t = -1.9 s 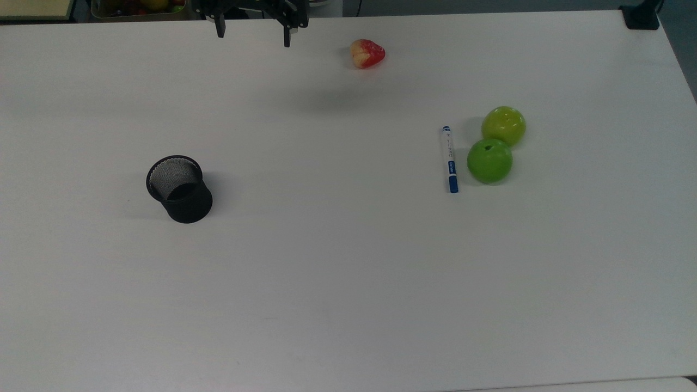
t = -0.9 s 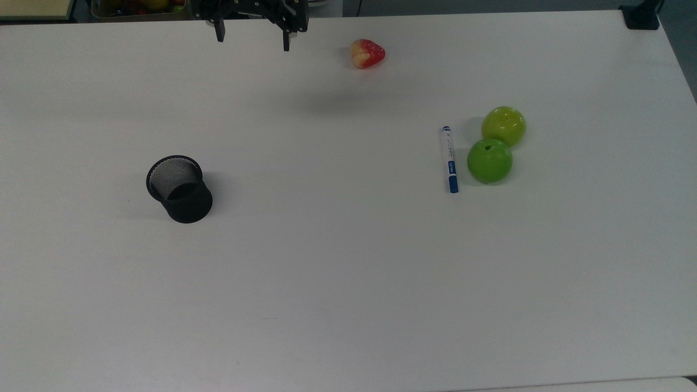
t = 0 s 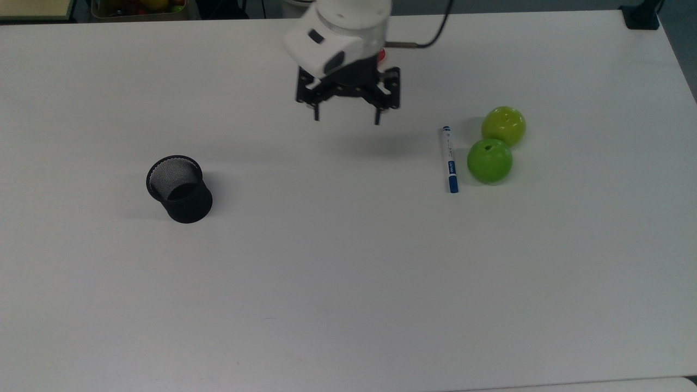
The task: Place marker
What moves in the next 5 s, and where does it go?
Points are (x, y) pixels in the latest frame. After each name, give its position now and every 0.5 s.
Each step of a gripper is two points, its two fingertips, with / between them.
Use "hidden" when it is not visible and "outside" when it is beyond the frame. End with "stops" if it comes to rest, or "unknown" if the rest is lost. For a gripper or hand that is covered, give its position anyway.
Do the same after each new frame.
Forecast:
white marker with blue cap: (450, 159) (450, 159) (450, 159) (450, 159) (449, 159) (445, 159) (443, 159) (443, 160) (433, 138) (403, 91) (347, 65)
black two-finger gripper: (317, 119)/(377, 123) (384, 149)/(438, 153) (405, 172)/(457, 177) (419, 174)/(468, 177) (423, 181)/(462, 183) (428, 183)/(453, 185) (432, 184)/(447, 185) (433, 185)/(445, 186) (421, 161)/(433, 162) (389, 114)/(403, 115) (335, 87)/(350, 88)

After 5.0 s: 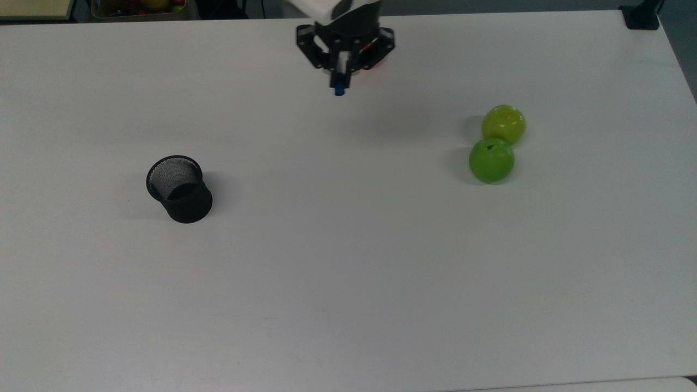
white marker with blue cap: (344, 63) (253, 70) (188, 90) (166, 124) (155, 153) (157, 176) (162, 191) (167, 194) (178, 192) stops
black two-finger gripper: (332, 86)/(347, 87) (245, 92)/(261, 94) (178, 111)/(195, 113) (149, 145)/(165, 148) (135, 174)/(152, 177) (138, 195)/(153, 198) (143, 209)/(159, 211) (148, 212)/(163, 215) (146, 211)/(170, 214) (131, 203)/(187, 210) (128, 200)/(194, 210)

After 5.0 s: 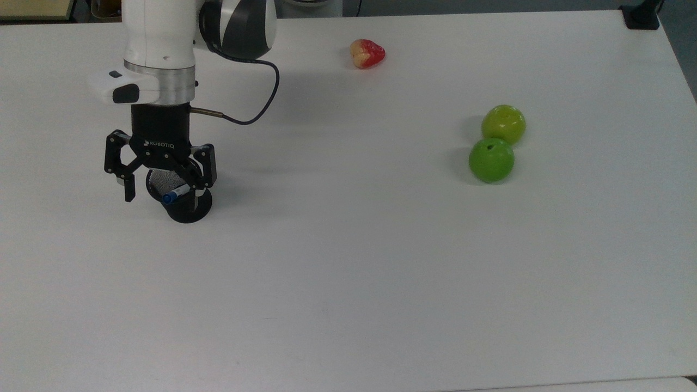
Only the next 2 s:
black two-finger gripper: (129, 200)/(194, 210) (150, 190)/(217, 195) (209, 137)/(276, 139) (235, 59)/(301, 61) (241, 28)/(306, 34)

